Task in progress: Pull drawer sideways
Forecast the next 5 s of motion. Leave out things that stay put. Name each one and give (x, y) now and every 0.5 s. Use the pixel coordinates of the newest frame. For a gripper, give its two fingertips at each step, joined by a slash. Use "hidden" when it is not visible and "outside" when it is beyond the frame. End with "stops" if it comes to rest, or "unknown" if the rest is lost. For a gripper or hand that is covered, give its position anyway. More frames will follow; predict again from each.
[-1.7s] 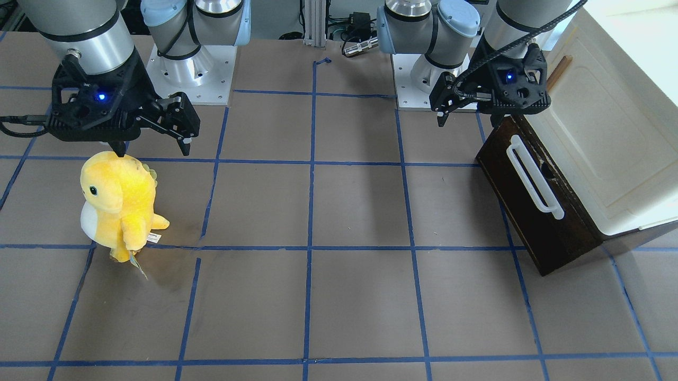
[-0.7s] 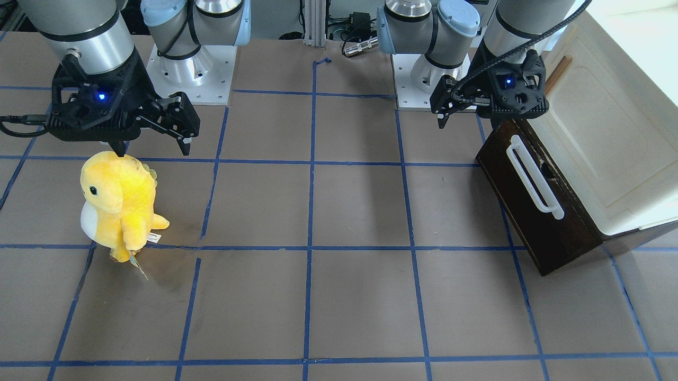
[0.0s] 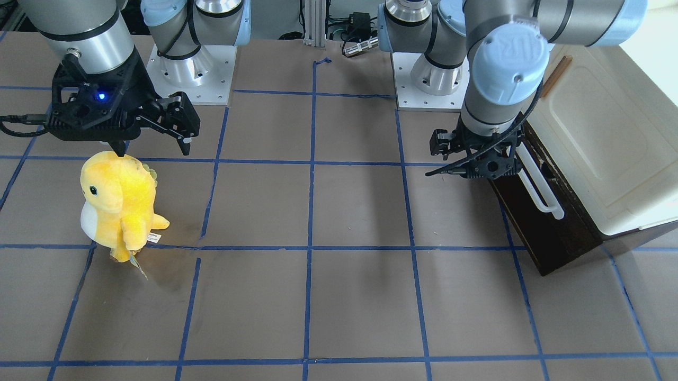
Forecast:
robot's left gripper: (492, 151)/(447, 156) (510, 168)/(467, 175) (525, 179)/(487, 181) (525, 181)/(492, 185) (535, 181)/(502, 186) (544, 180)/(514, 185) (543, 180)/(519, 184) (536, 182)/(527, 184) (535, 183)/(526, 184) (529, 184)/(520, 186) (528, 185)/(518, 186)

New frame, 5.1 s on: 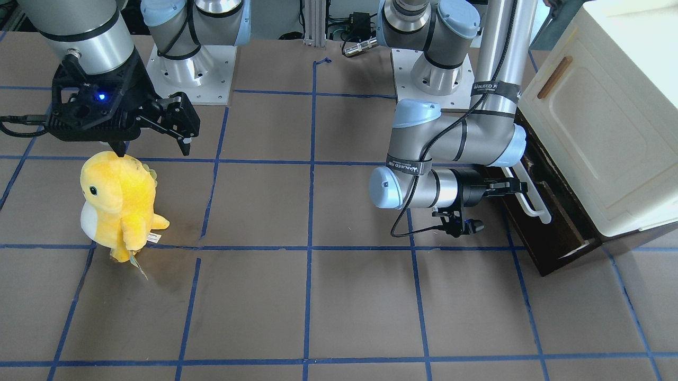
dark brown drawer with white handle: (560, 184) (555, 185) (551, 186) (547, 186) (543, 187) (538, 187) stops
robot's left gripper: (527, 185)/(518, 186) (520, 186)/(511, 187) (514, 186)/(506, 187) (512, 187)/(504, 188) (509, 187)/(501, 188) (505, 188)/(497, 189) (500, 188)/(492, 189) (498, 188)/(489, 189) (498, 178)/(466, 183) (457, 140)/(411, 145) (452, 106)/(401, 106)

